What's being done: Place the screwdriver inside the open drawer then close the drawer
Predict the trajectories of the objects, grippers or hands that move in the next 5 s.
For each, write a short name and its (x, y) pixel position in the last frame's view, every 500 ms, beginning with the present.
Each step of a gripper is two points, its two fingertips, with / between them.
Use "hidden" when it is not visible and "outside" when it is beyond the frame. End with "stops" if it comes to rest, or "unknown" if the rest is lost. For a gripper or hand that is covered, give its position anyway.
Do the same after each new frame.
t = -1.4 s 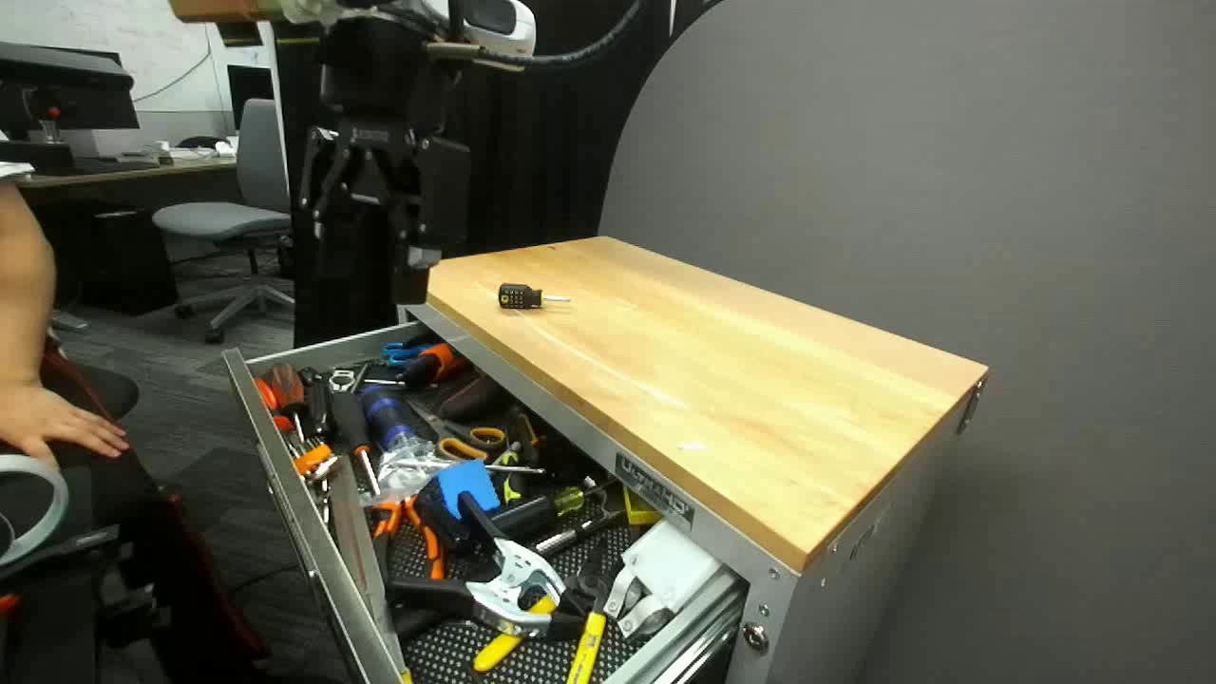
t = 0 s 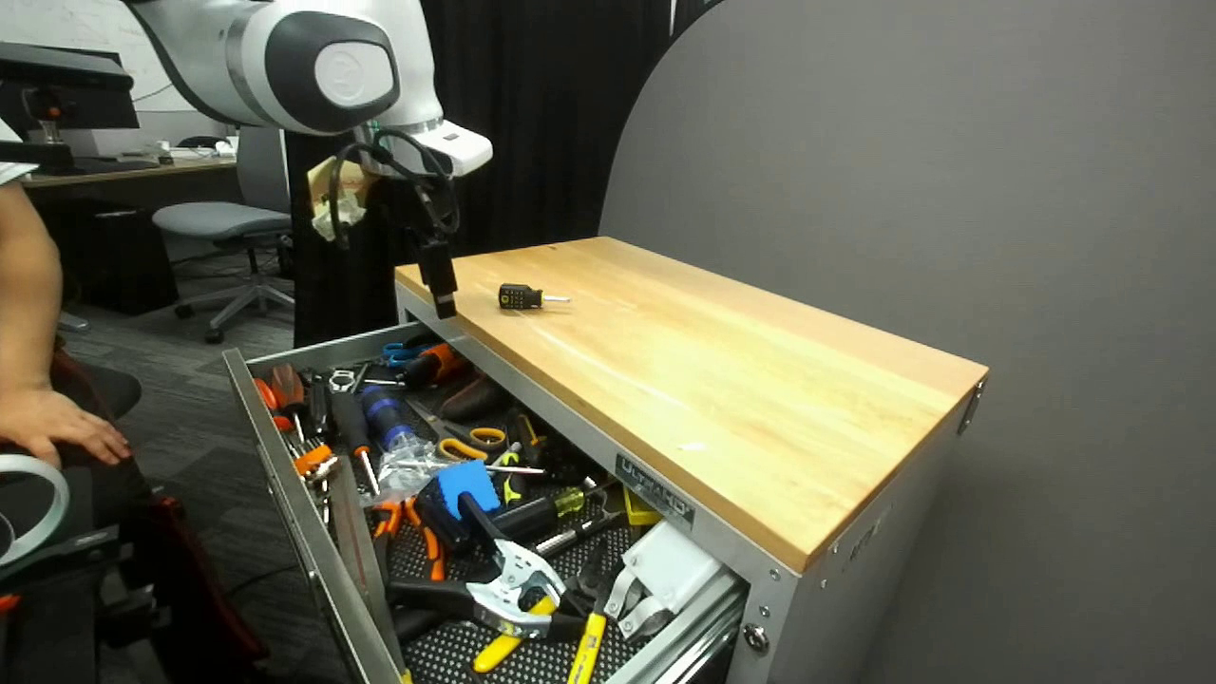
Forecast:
stubby black screwdriver: (526, 298) (526, 298) (526, 298) (523, 300) (494, 325) (441, 381) (442, 407) (443, 431) hidden hidden hidden
metal tool drawer: (464, 519) (464, 519) (464, 519) (464, 519) (464, 519) (464, 519) (464, 519) (467, 518) (511, 515) (556, 511) (583, 509)
gripper: (449, 315)/(433, 285) (512, 290)/(501, 260) (530, 311)/(521, 288) (521, 308)/(519, 300) (501, 328)/(494, 321) (428, 425)/(407, 406) (287, 547)/(267, 491) (268, 569)/(257, 535) (360, 503)/(359, 500) (469, 461)/(468, 458) (513, 440)/(512, 436)

